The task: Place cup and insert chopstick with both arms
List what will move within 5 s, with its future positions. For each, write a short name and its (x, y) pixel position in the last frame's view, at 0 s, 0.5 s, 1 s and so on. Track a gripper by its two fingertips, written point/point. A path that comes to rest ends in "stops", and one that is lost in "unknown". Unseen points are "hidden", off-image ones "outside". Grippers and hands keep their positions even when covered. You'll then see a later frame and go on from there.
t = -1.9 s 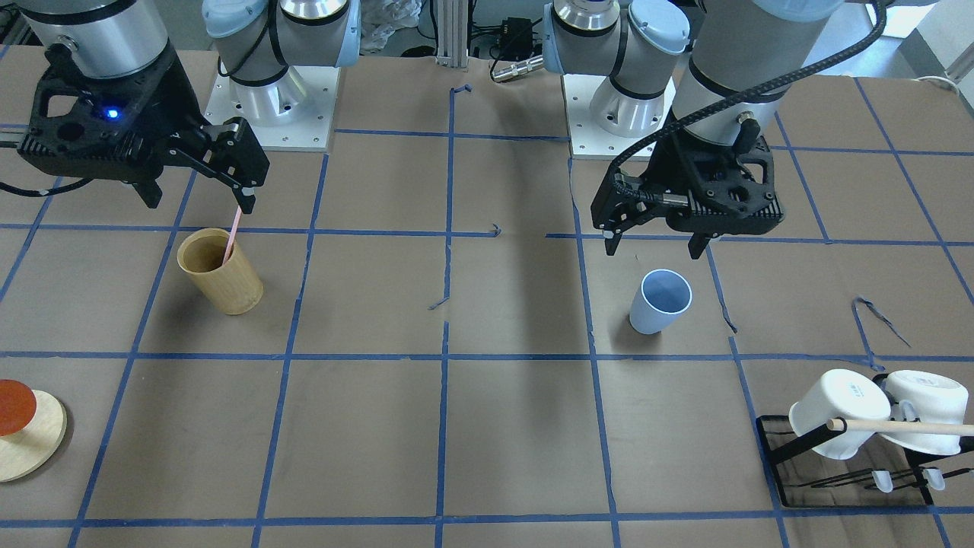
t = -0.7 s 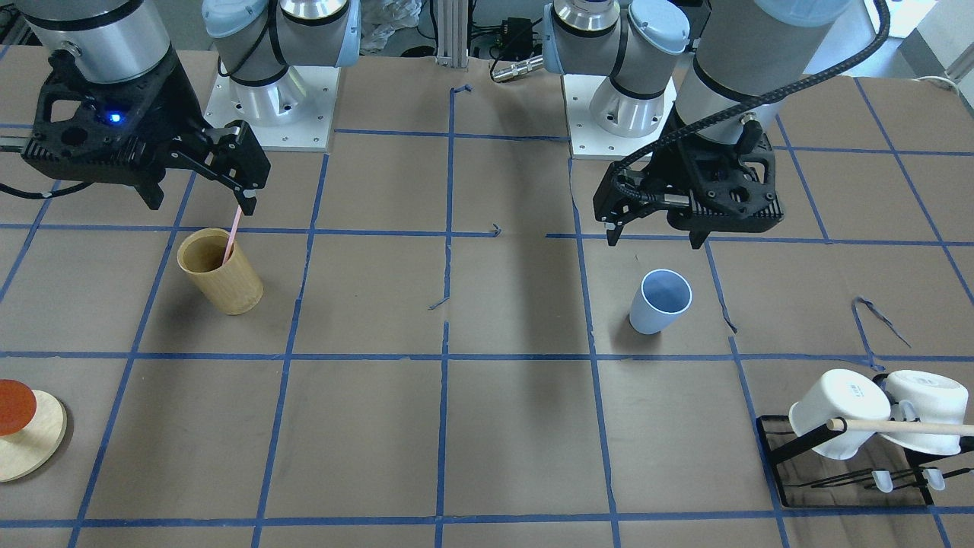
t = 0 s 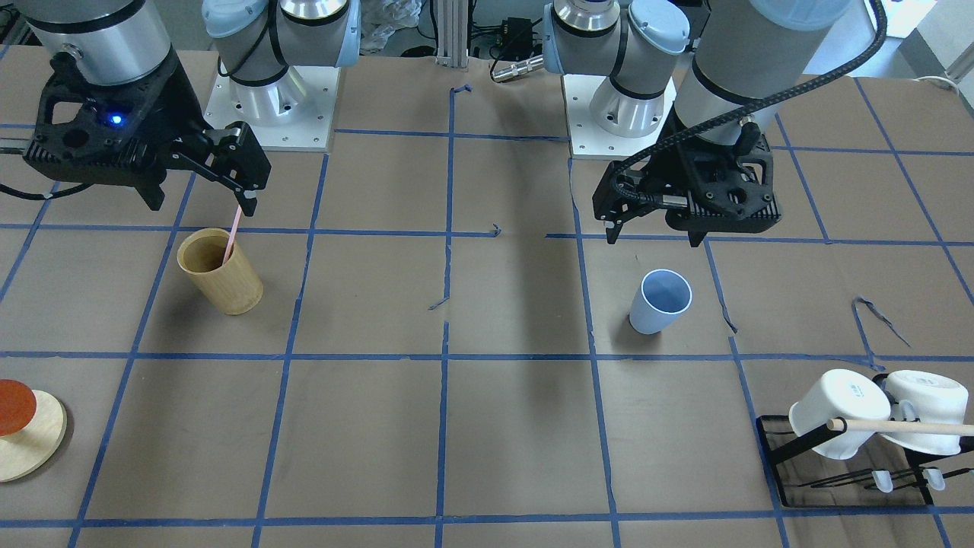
light blue cup: (659, 301) (659, 301) (659, 301) (659, 301) (659, 301) (659, 301) (658, 301) (657, 301) (653, 301) (650, 301) (628, 302)
robot's left gripper: (688, 240)/(614, 238) (688, 239)/(613, 237) (687, 239)/(613, 237) (688, 238)/(613, 236) (691, 238)/(619, 235) (737, 269)/(675, 264) (730, 291)/(674, 285) (713, 298)/(663, 293) (700, 297)/(668, 293) (675, 298)/(672, 298) (634, 298)/(631, 298)

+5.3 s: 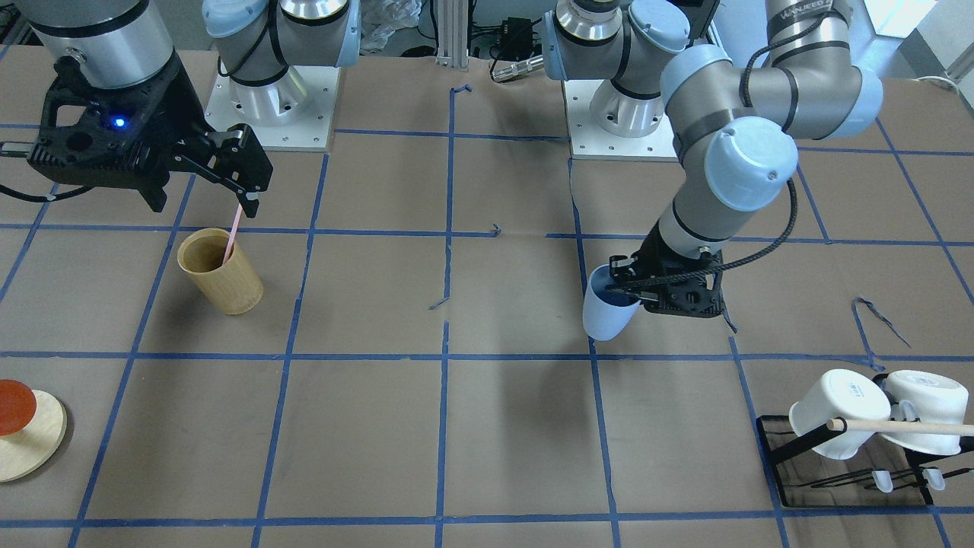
light blue cup: (610, 303) (544, 305) (477, 308) (444, 310) stops
pink chopstick: (228, 253) (228, 253) (228, 253) (228, 253) (228, 253) (228, 253) (228, 253) (228, 253) (228, 253) (218, 251) (207, 249)
robot's left gripper: (577, 291)/(574, 291) (480, 291)/(477, 291) (472, 297)/(468, 297) (471, 301)/(468, 301) (472, 302)/(466, 302) (494, 297)/(450, 296) (600, 288)/(534, 285) (689, 252)/(615, 249) (693, 246)/(619, 243) stops
robot's right gripper: (253, 215)/(169, 210) (252, 217)/(169, 211) (253, 217)/(169, 211) (254, 217)/(172, 211) (260, 220)/(183, 214) (260, 212)/(187, 206) (275, 199)/(212, 193) (273, 199)/(222, 195) (257, 200)/(239, 199) (240, 202)/(235, 201) (209, 200)/(204, 199)

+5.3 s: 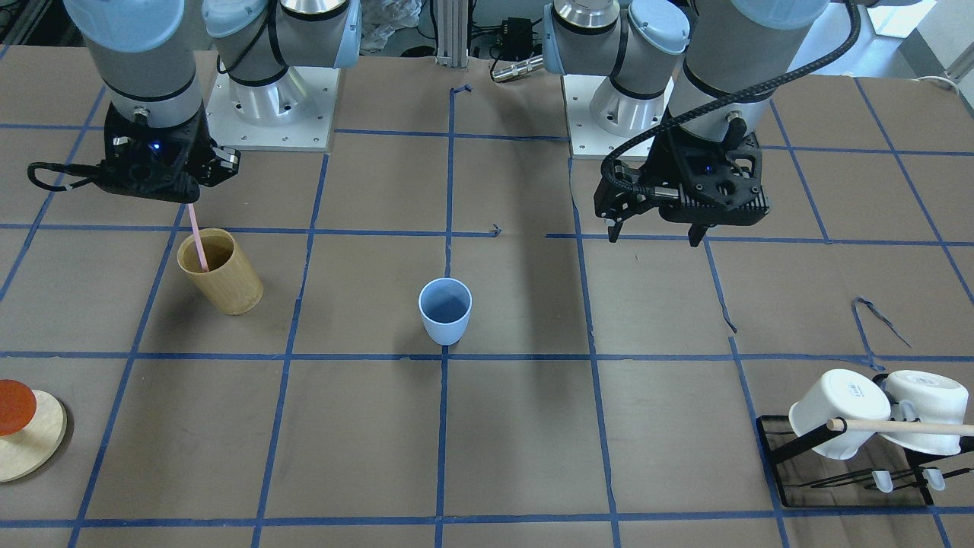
pink chopstick: (201, 248) (205, 239) (232, 235) (304, 240) (377, 246) (429, 253) (433, 264) (437, 274) stops
robot's right gripper: (195, 195)/(190, 194) (163, 170)/(157, 169) (202, 174)/(196, 174) (271, 178)/(265, 178) (372, 195)/(366, 195) (426, 200)/(420, 200) (431, 209)/(426, 210) (430, 233)/(426, 233) (438, 239)/(414, 240) (408, 220)/(334, 222) (284, 192)/(196, 197)

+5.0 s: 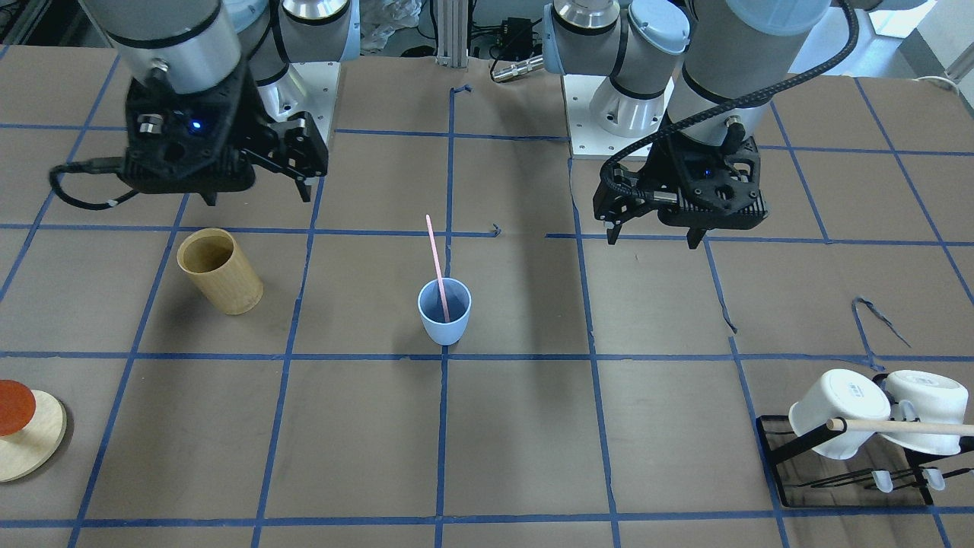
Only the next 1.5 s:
robot's right gripper: (286, 193)/(199, 198) (266, 204)/(178, 211) (267, 220)/(181, 227) (268, 221)/(181, 227)

